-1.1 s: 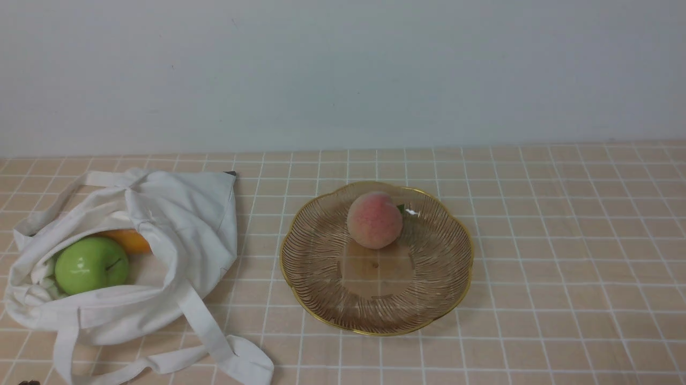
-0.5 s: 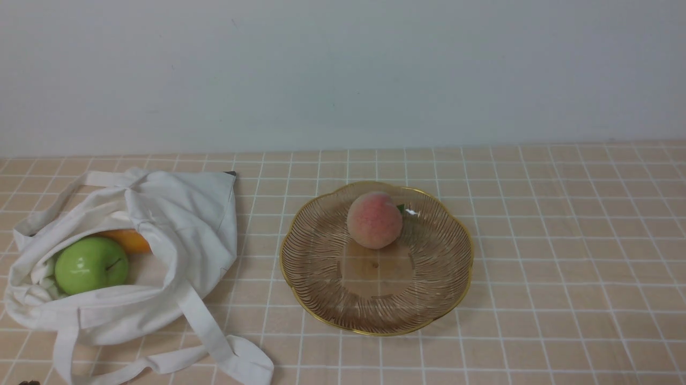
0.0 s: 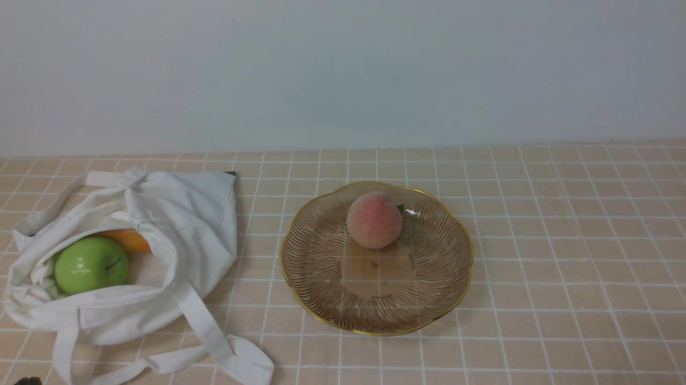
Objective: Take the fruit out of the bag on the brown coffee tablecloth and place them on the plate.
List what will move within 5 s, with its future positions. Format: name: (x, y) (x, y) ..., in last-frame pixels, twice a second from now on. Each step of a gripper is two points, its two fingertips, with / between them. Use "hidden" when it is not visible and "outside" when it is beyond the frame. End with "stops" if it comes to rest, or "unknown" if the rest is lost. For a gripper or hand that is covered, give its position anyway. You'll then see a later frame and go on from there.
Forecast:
green apple: (92, 267) (92, 267) (92, 267) (92, 267) (89, 267) (81, 265) (72, 263) (77, 266) (83, 269) (88, 269) (84, 263)
robot's left gripper: outside outside (71, 247)/(71, 247) (75, 229)/(77, 228) (84, 246)/(112, 247) (54, 242)/(103, 252) (42, 261)/(83, 266) (58, 235)/(58, 235) (54, 234)/(86, 243) (65, 263)/(121, 277) (62, 266)/(114, 276)

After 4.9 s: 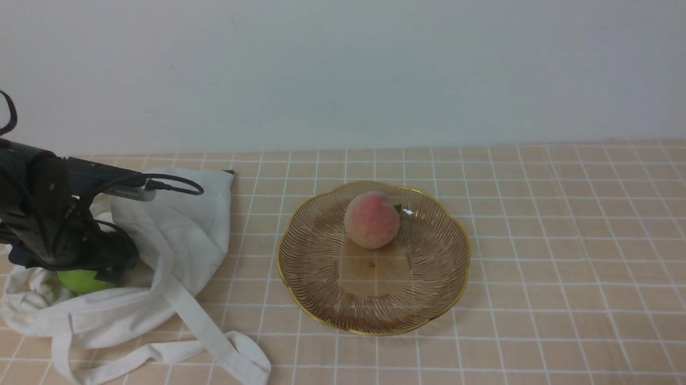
green apple: (90, 265) (84, 247) (228, 240) (344, 272) (348, 276) (336, 283) (338, 282) (341, 281) (343, 280) (340, 282) (338, 285)
robot's left gripper: (64, 264)/(115, 274) (7, 253)/(72, 260) (269, 219)/(318, 241) (316, 267)/(363, 291) (283, 188)/(315, 203) (118, 145)/(118, 145) (60, 199)/(60, 199) outside (33, 383)/(33, 383) outside outside

